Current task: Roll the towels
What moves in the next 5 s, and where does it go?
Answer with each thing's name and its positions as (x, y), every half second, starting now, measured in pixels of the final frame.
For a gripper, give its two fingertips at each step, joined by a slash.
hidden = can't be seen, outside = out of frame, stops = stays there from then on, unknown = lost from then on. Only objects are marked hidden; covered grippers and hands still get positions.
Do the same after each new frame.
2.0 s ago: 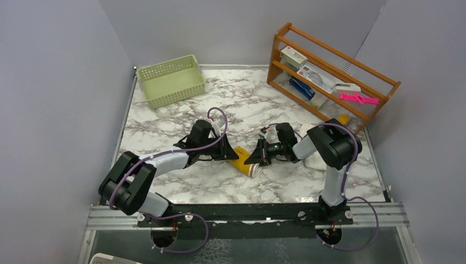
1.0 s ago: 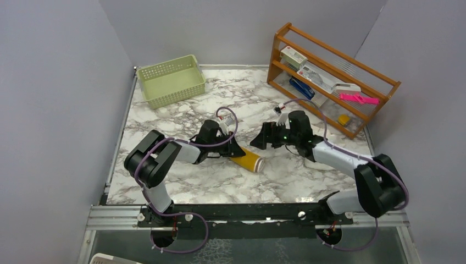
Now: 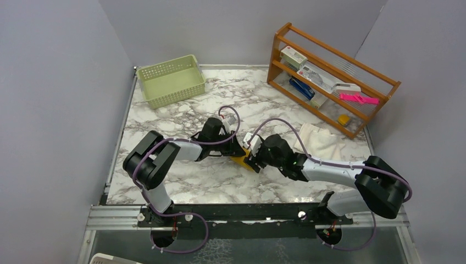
rolled yellow towel: (246, 160) (244, 159) (243, 157) (239, 155) (240, 155) (243, 154) (245, 153) (247, 152) (242, 144) (220, 108) (200, 64)
robot's left gripper: (244, 153)/(245, 153) (244, 153)/(245, 153) (243, 150)/(243, 150) (223, 135)/(228, 134) (211, 144)/(219, 141) (227, 151)/(237, 146) (238, 150)/(248, 146) (243, 149)/(250, 146) (245, 144)/(247, 143) (219, 106)/(221, 106) (191, 54)/(193, 53)
robot's right gripper: (245, 162)/(252, 148) (243, 167)/(248, 154) (243, 163)/(246, 156) (236, 162)/(239, 157) (243, 155)/(246, 153) (244, 155)/(246, 155) (245, 154)/(248, 153) (249, 153)/(254, 151) (249, 152)/(255, 149) (251, 141)/(258, 137) (251, 148)/(257, 143)

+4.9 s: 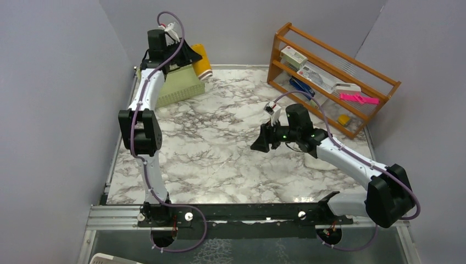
rolled yellow towel: (202, 62) (194, 72) (191, 75) stops
robot's left gripper: (198, 58)/(200, 57) (189, 66)/(190, 65) (188, 78)/(191, 74) (181, 79)/(192, 70) (175, 72)/(189, 65) (170, 40)/(189, 36) (168, 50)/(190, 48) (174, 74)/(194, 72) (193, 105)/(212, 104) (204, 118)/(222, 118) (212, 123)/(229, 124)
robot's right gripper: (251, 147)/(257, 142) (249, 150)/(255, 146) (248, 153)/(254, 148) (246, 149)/(252, 144) (246, 142)/(254, 137) (260, 110)/(280, 110) (272, 101)/(294, 101) (283, 104)/(305, 107) (288, 111)/(310, 116) (291, 116)/(314, 123) (308, 126)/(327, 137)

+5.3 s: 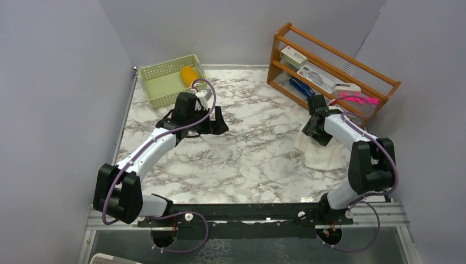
white towel: (321, 147) (261, 112) (216, 101) (215, 146) (215, 146) (215, 146) (215, 146) (209, 97) (227, 101) (248, 127) (248, 127)
robot's left gripper: (211, 127)/(228, 129) (182, 120)/(199, 116) (171, 114)/(188, 109) (181, 140)/(195, 134) (182, 142)/(195, 136) (181, 139)/(195, 134) (181, 138)/(194, 133) (161, 112)/(178, 105) (162, 119)/(177, 112) (181, 125)/(196, 120) (206, 120)/(221, 117)
robot's right gripper: (310, 135)/(322, 143) (278, 109)/(279, 109) (262, 86)/(273, 86) (273, 125)/(288, 123) (232, 124)/(245, 118) (222, 128)/(228, 124) (221, 129)/(222, 128) (205, 60)/(206, 59) (276, 96)/(285, 95) (271, 122)/(289, 125) (256, 125)/(271, 126)

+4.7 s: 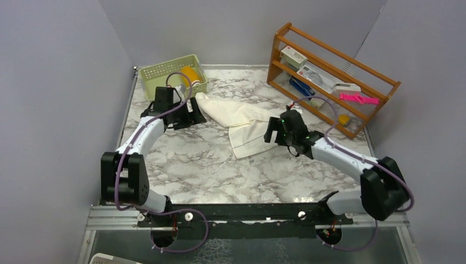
white towel: (248, 127) (248, 127) (248, 128) (241, 130) (231, 132) (236, 130) hidden (230, 104) (244, 137) stops
robot's left gripper: (191, 125)/(206, 121) (211, 118)/(225, 115) (220, 108)/(221, 108) (192, 96)/(193, 96) (170, 115)/(190, 114) (183, 121)/(202, 122) (115, 77)/(144, 70) (135, 84)/(159, 78) (179, 105)/(198, 105) (211, 150)/(228, 152) (217, 162)/(232, 161)
robot's right gripper: (266, 135)/(285, 138) (255, 128)/(269, 127) (267, 136)/(268, 136) (277, 119)/(278, 119) (282, 121)/(284, 121) (263, 90)/(264, 90) (168, 112)/(169, 110) (268, 47)/(269, 46) (277, 110)/(278, 110) (278, 113)/(279, 113) (278, 116)/(279, 116)

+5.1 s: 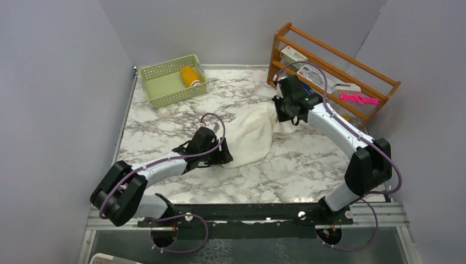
white towel: (247, 136) (239, 126) (234, 135) (230, 142) (230, 142) (230, 142) (230, 142) (229, 141) (225, 137) stops
robot's left gripper: (220, 160)/(233, 159) (202, 115)/(203, 115) (175, 129)/(175, 129) (154, 129)/(164, 110) (188, 176)/(203, 163) (188, 167)/(199, 159) (192, 156)/(192, 156) (187, 142)/(187, 142) (172, 113)/(172, 113) stops
robot's right gripper: (279, 118)/(280, 117) (293, 113)/(294, 113) (284, 119)/(285, 119) (276, 124)/(287, 123) (281, 122)/(295, 121) (281, 125)/(294, 125) (282, 126)/(295, 125) (286, 127)/(300, 128) (286, 135)/(296, 136) (287, 129)/(296, 130) (291, 126)/(292, 126)

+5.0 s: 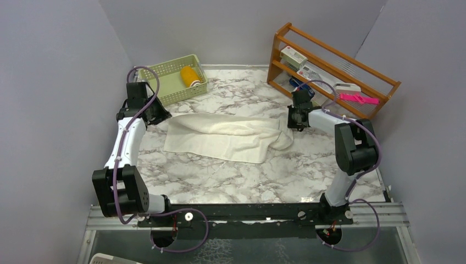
white towel: (227, 136) (222, 115) (242, 96) (238, 133) (233, 160) (229, 146) (227, 141) (230, 142) (234, 143) stops
robot's left gripper: (170, 115)/(170, 115) (151, 82)/(151, 82) (134, 89)/(134, 89) (155, 116)/(155, 116) (167, 131)/(167, 131) (158, 112)/(167, 105) (162, 123)/(171, 119) (159, 120)/(173, 116) (163, 115)/(171, 113) (169, 112)/(176, 111) (174, 111)/(181, 111)
robot's right gripper: (291, 126)/(292, 126) (302, 80)/(303, 80) (332, 80)/(333, 80) (309, 108)/(310, 108) (291, 122)/(291, 122) (285, 107)/(300, 109) (263, 129)/(273, 128) (272, 149)/(282, 151) (279, 146)/(290, 150) stops

